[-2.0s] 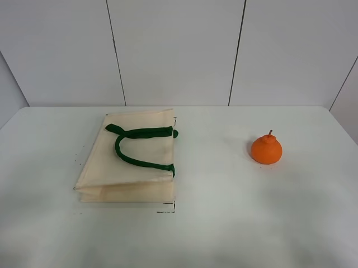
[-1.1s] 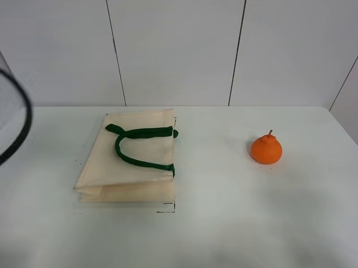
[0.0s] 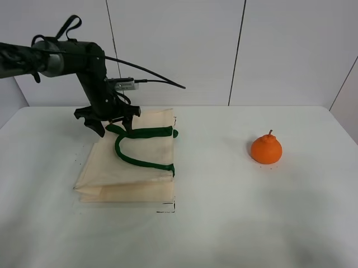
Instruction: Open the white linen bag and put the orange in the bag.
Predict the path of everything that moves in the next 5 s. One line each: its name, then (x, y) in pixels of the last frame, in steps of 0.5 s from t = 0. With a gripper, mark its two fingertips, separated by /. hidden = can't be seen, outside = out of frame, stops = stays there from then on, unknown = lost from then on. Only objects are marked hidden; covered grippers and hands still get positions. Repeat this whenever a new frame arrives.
white linen bag with green handles: (130, 157) (130, 157) (130, 157) (129, 154) (124, 144) stops
orange: (266, 150) (266, 150) (266, 150) (266, 150) (266, 150) (266, 150) (266, 150) (266, 150) (268, 149) (239, 118) (177, 110)
left gripper: (102, 137)/(129, 132) (108, 155)/(134, 154) (117, 156)/(121, 155) (100, 94)/(104, 94) (84, 46)/(90, 46) (86, 44)/(92, 44) stops
right gripper: outside outside outside outside outside (298, 141)/(347, 140) (264, 133)/(301, 132) (250, 150)/(284, 150) (260, 150)/(278, 145) (232, 120)/(252, 114) (170, 111)/(191, 106)

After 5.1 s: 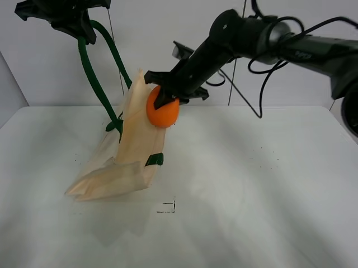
white linen bag with green handles: (125, 143) (125, 143) (129, 145) (128, 146) (128, 146) (128, 146) (128, 146) (128, 146) (128, 146) (129, 154) (129, 158)
orange: (163, 108) (146, 130) (123, 154) (121, 155) (121, 155) (121, 155) (121, 155) (121, 155) (121, 155) hidden hidden
left gripper: (87, 45)/(93, 44) (87, 45)/(93, 44) (88, 45)/(95, 45) (88, 45)/(95, 45) (88, 45)/(95, 45) (88, 45)/(95, 45) (88, 45)/(95, 45) (88, 45)/(95, 45) (88, 46)/(95, 45) (107, 72)/(113, 71) (123, 117)/(146, 116)
right gripper: (156, 109)/(177, 104) (138, 132)/(160, 126) (140, 130)/(172, 124) (195, 116)/(227, 111) (242, 118)/(274, 115) (276, 145)/(309, 144) (310, 171)/(344, 173) outside outside outside outside

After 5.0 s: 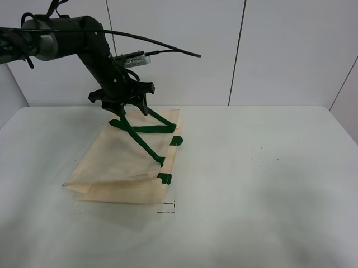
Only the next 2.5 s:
left gripper: (123, 117)/(146, 116) (97, 120)/(124, 120) (60, 124)/(89, 123) (42, 146)/(68, 144) (6, 205)/(21, 203) outside

